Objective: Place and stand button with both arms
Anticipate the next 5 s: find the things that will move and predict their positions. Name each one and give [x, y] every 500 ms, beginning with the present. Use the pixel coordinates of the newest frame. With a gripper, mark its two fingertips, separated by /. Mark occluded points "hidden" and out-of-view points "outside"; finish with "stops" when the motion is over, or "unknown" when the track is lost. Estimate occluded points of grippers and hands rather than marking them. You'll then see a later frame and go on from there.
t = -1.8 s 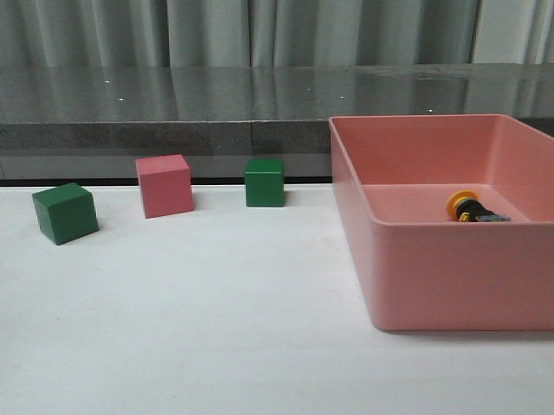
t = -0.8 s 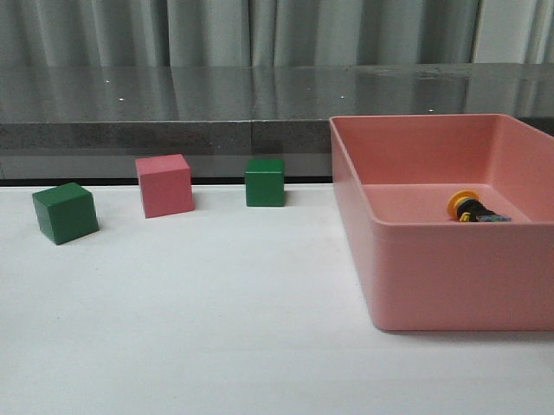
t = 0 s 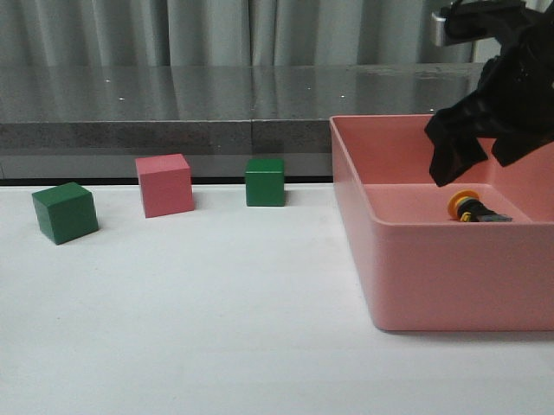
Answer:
yellow-capped push button: [478, 213] [478, 213] [456, 146] [389, 87] [220, 167] [174, 257] [175, 273] stops
robot's right gripper: [447, 176]/[496, 163] [470, 215]/[519, 203] [483, 237]/[514, 230] [385, 80]/[415, 73] [216, 197]/[226, 173] [190, 279]/[193, 248] [179, 212]/[189, 189] outside outside outside outside

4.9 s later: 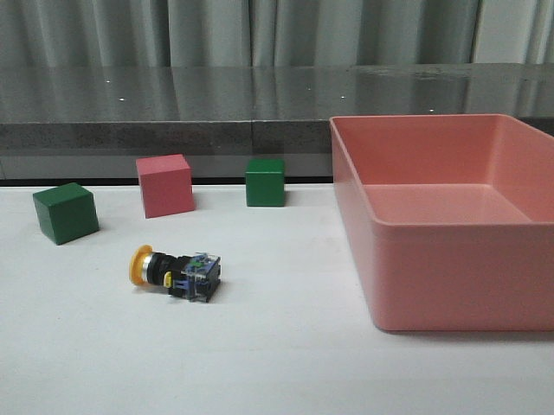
yellow-capped push button: [175, 273] [175, 273] [175, 273] [175, 273] [175, 273] [175, 273] [175, 274] [170, 258] [152, 194] [144, 213] [139, 228]
robot's left gripper: outside outside/[15, 87] [77, 129]/[116, 158] [144, 92]/[146, 115] [156, 114]/[143, 145] [174, 204]/[159, 229] [163, 272]/[146, 297] [155, 283]/[145, 297] [118, 157]/[107, 171] [144, 165]/[126, 184] [141, 190]/[122, 208]

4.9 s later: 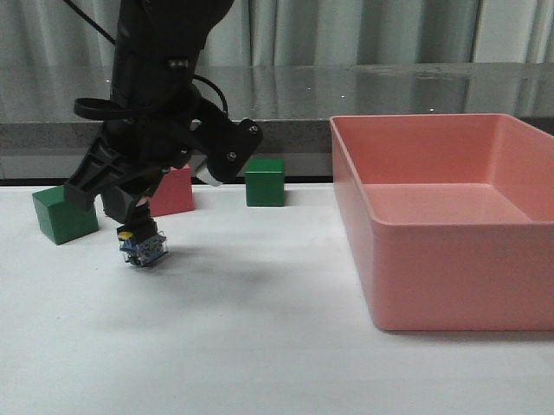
yellow-capped push button: [138, 227] [143, 231] [148, 235] [151, 238] stops
robot's left gripper: [140, 189]/[122, 207] [149, 200]/[128, 223] [123, 181]/[94, 217] outside outside outside outside outside outside outside outside

